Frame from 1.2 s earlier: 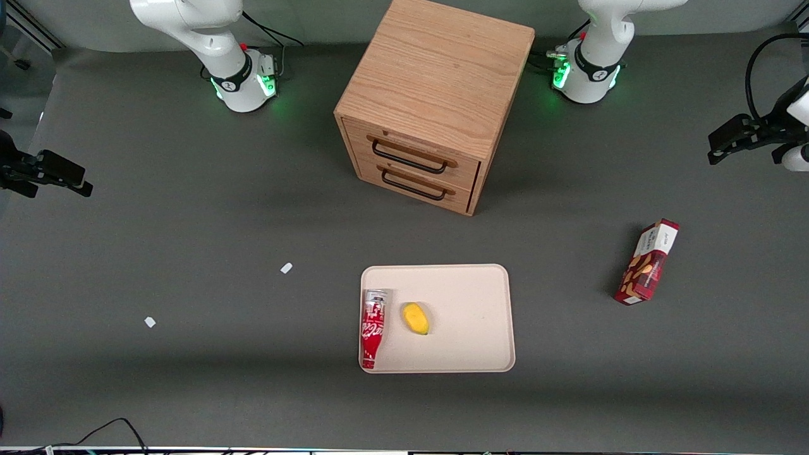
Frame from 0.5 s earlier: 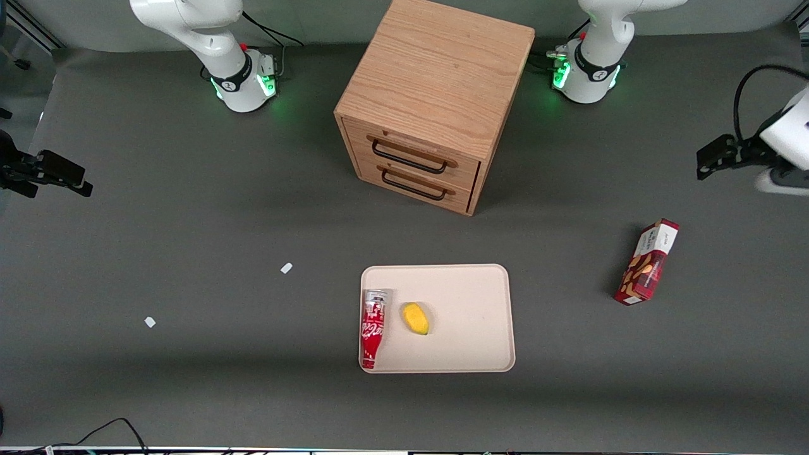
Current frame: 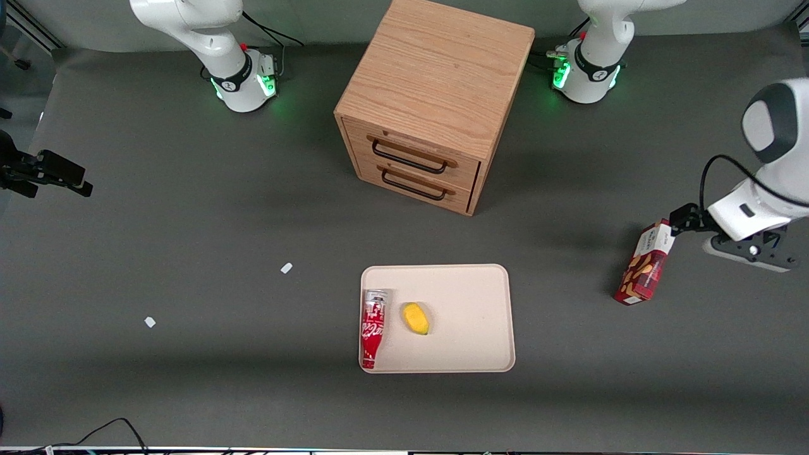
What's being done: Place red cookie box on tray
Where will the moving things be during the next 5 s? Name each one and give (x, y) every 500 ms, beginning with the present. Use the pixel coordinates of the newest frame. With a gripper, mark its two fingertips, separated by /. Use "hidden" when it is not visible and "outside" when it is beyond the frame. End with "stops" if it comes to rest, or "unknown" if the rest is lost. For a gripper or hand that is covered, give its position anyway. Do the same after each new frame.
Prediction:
red cookie box: (647, 262) (647, 262) (647, 262) (652, 263) (662, 264) (665, 263) (586, 286) (528, 305) (504, 310) stops
gripper: (674, 233)/(721, 245) (646, 255)/(686, 267) (635, 259)/(670, 269) (643, 263)/(653, 266) (664, 268)/(669, 269) (672, 262)/(677, 263) (579, 294)/(584, 294) (521, 308)/(526, 308) (503, 312)/(507, 312) (495, 317)/(514, 315) (485, 323)/(522, 318)

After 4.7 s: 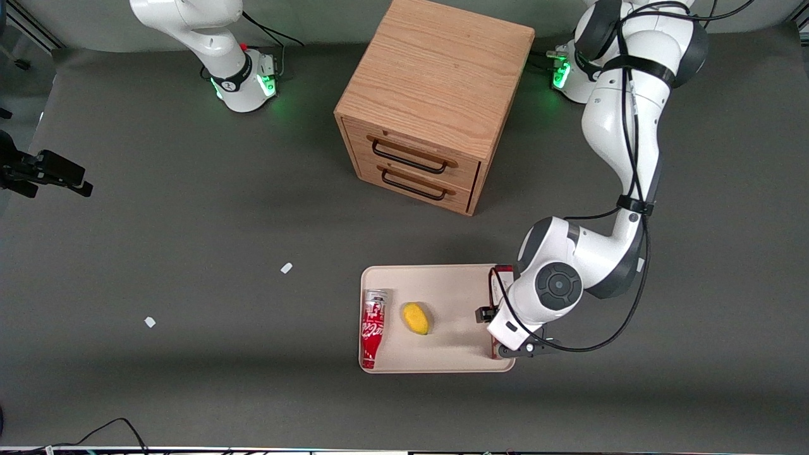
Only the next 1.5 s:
gripper: (487, 319)/(518, 316) (496, 328)/(535, 322) (610, 301)/(657, 296) (708, 227)/(763, 229)

